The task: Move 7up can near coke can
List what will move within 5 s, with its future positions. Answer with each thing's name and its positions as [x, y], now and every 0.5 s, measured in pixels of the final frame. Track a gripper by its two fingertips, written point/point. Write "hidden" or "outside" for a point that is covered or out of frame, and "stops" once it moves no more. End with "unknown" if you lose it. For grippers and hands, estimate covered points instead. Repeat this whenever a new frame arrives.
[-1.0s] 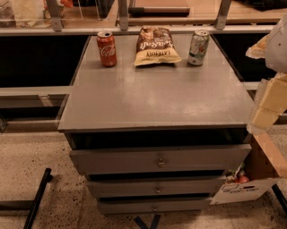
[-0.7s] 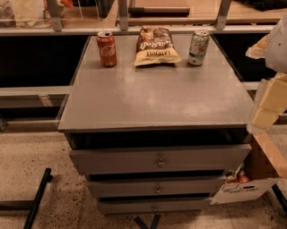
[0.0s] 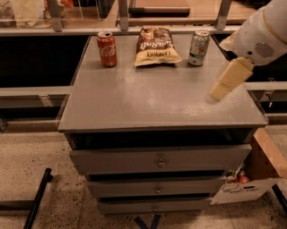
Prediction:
yellow-fingered robot gripper: [210, 100]/[221, 45] [196, 84]/[216, 35] [191, 79]/[217, 29] [196, 69]/[229, 24] [196, 61]/[231, 23] [193, 56]/[226, 23] [188, 53]/[218, 24] [186, 52]/[213, 29] [186, 50]/[207, 33] [189, 47]/[201, 37] [193, 45]/[201, 38]

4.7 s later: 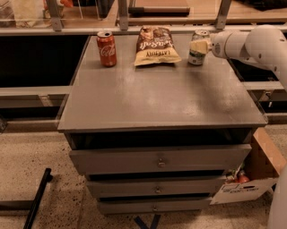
silver green 7up can: [199, 47] [202, 46] [195, 42] [183, 37] [165, 38] [151, 40] [142, 41] [136, 43] [131, 46] [127, 50] [122, 58]
yellow-fingered robot gripper: [191, 46]/[199, 38] [194, 45]/[202, 37] [187, 42]/[196, 33] [176, 38]/[185, 28] [158, 39]/[168, 28] [145, 42]/[153, 30] [136, 43]/[144, 31] [130, 43]/[139, 32] [125, 47]/[133, 36] [123, 51]/[132, 35] [124, 59]/[137, 29]

